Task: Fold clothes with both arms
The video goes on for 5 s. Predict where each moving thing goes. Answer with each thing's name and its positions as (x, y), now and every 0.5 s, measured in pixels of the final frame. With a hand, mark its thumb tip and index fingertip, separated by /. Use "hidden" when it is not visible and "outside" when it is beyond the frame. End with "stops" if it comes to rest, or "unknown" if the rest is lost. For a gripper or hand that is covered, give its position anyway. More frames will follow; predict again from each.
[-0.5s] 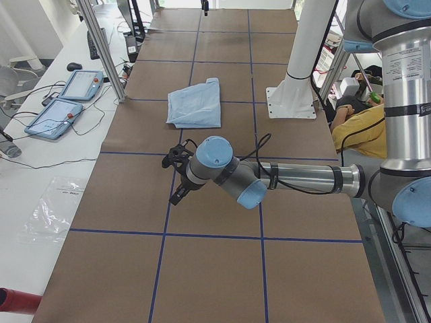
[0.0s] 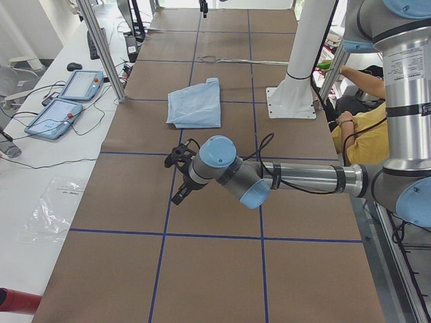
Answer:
light blue shirt: (195, 106) (213, 117) (229, 127) (231, 131) (240, 134) (270, 139) (271, 141) (272, 145) (270, 157) (268, 170) (257, 166)
long metal reacher tool: (264, 63) (270, 75) (275, 86) (274, 81) (274, 76) (275, 78) (275, 78) (276, 79) (278, 81) (281, 83) (277, 80)
hand on the left: (338, 120)/(336, 121) (311, 127)/(308, 131) (286, 133)/(280, 140) (266, 135)/(259, 142) (259, 136)/(252, 143) (296, 136)/(294, 142) (291, 126)/(288, 131) (285, 117)/(280, 123) (271, 114)/(265, 121) (257, 112)/(250, 119) (252, 115)/(245, 122)
hand on the right: (339, 73)/(336, 69) (330, 67)/(327, 63) (323, 62)/(320, 58) (332, 67)/(330, 63) (340, 72)/(338, 69) (339, 76)/(336, 73) (339, 76)/(336, 72) (340, 75)/(337, 71) (341, 71)/(339, 67) (343, 67)/(340, 64) (339, 65)/(337, 61)

